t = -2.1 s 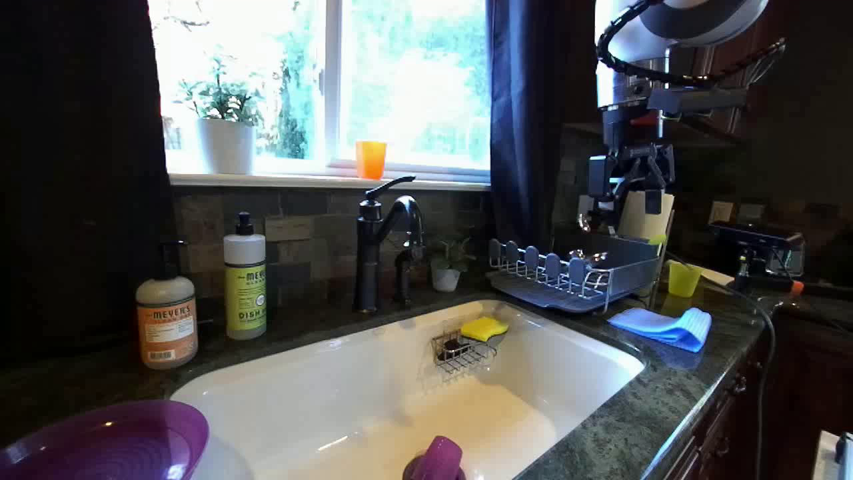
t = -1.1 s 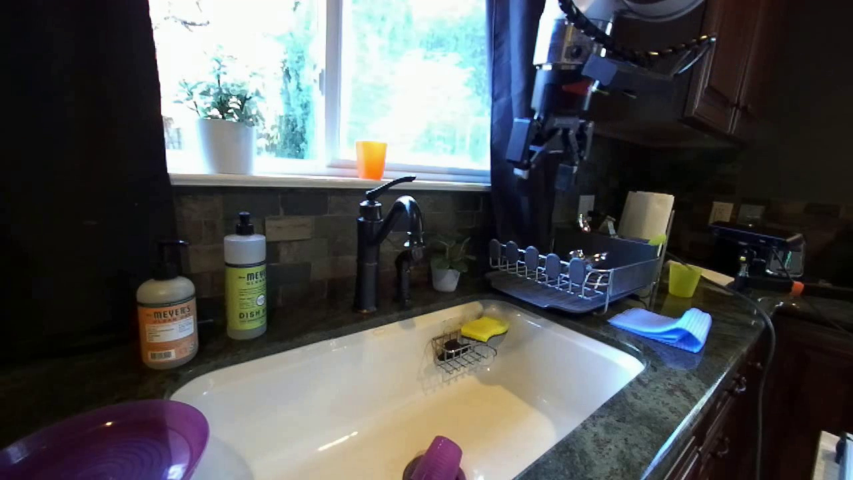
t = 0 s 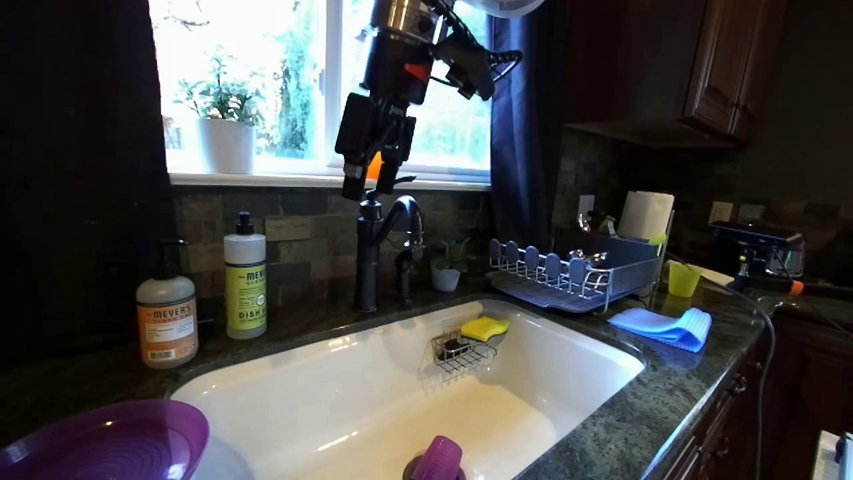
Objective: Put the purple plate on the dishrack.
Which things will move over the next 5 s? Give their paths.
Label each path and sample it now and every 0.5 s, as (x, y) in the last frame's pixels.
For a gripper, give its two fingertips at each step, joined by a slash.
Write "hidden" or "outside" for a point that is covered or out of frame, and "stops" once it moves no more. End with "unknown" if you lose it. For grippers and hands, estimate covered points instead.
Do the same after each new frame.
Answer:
purple plate: (91, 465) (91, 465) (91, 465) (91, 465) (91, 465) (91, 465) (87, 461) (82, 454) (71, 421) (64, 375) (155, 318)
gripper: (382, 193)/(353, 200) (345, 220)/(297, 228) (294, 304)/(219, 328) (281, 337)/(205, 363) (267, 366)/(182, 393) (259, 404)/(174, 435) (245, 428)/(204, 442) (213, 416)/(205, 419) (168, 395)/(164, 395) (181, 315)/(177, 316) (343, 231)/(340, 232)

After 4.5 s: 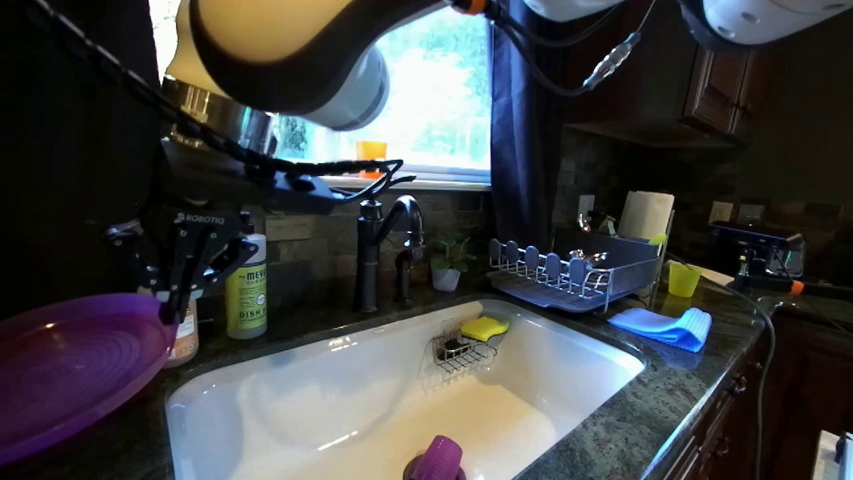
purple plate: (57, 379) (149, 322) (241, 266) (331, 206) (396, 99) (534, 90) (595, 119) (605, 136) (612, 149) (612, 178) (614, 174)
gripper: (175, 319)/(170, 319) (332, 238)/(329, 239) (427, 177)/(425, 178) (396, 165)/(393, 166) (462, 73)/(459, 73) (590, 49)/(587, 50) (638, 76)/(636, 78) (633, 86)/(631, 88) (627, 99)/(625, 101) (618, 132)/(617, 134) (627, 137)/(626, 138)

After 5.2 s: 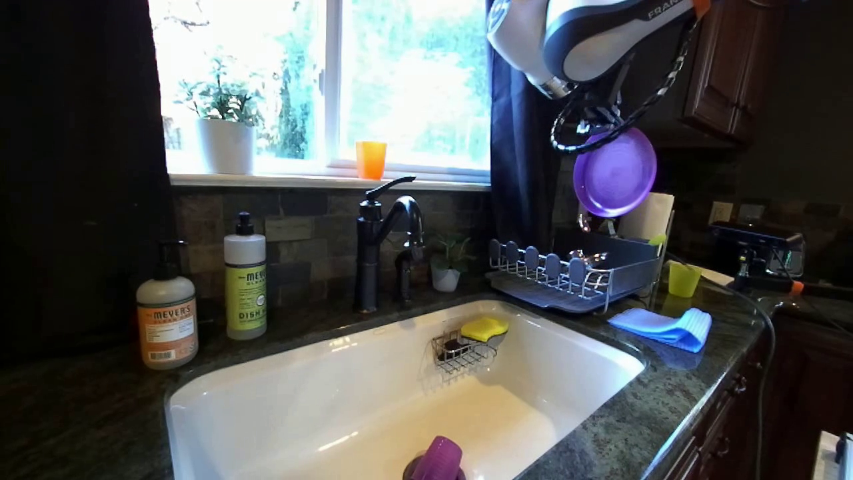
purple plate: (614, 172) (597, 181) (579, 190) (570, 201) (566, 211) (560, 214) (556, 215) (551, 220) (546, 225) stops
gripper: (619, 125)/(619, 126) (568, 134)/(568, 136) (566, 145)/(565, 147) (569, 161)/(568, 163) (568, 170)/(567, 171) (563, 170)/(562, 172) (559, 173)/(559, 175) (556, 181)/(555, 183) (549, 185)/(548, 186) stops

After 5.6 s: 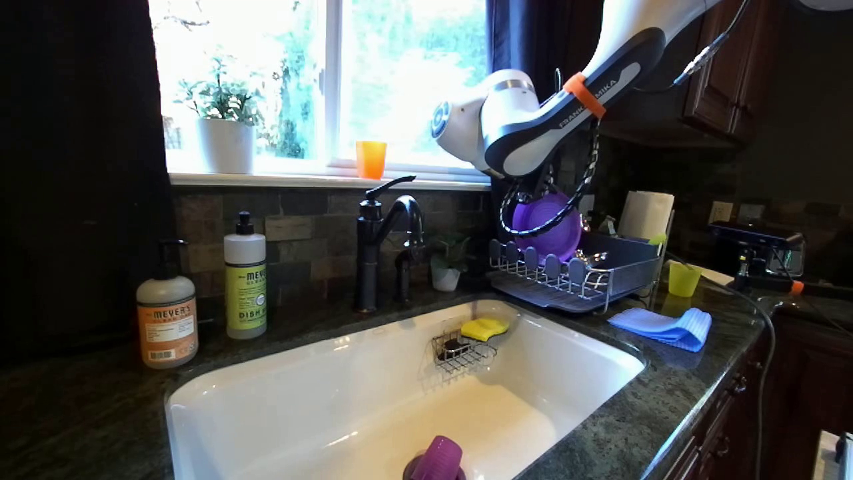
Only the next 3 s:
purple plate: (546, 229) (547, 228) (546, 227) (545, 227) (533, 248) (487, 337) (422, 464)
gripper: (553, 188)/(553, 190) (553, 189)/(553, 190) (561, 193)/(554, 211) (561, 167)/(544, 200) (553, 146)/(530, 175) (532, 119)/(502, 139) (515, 103)/(485, 111)

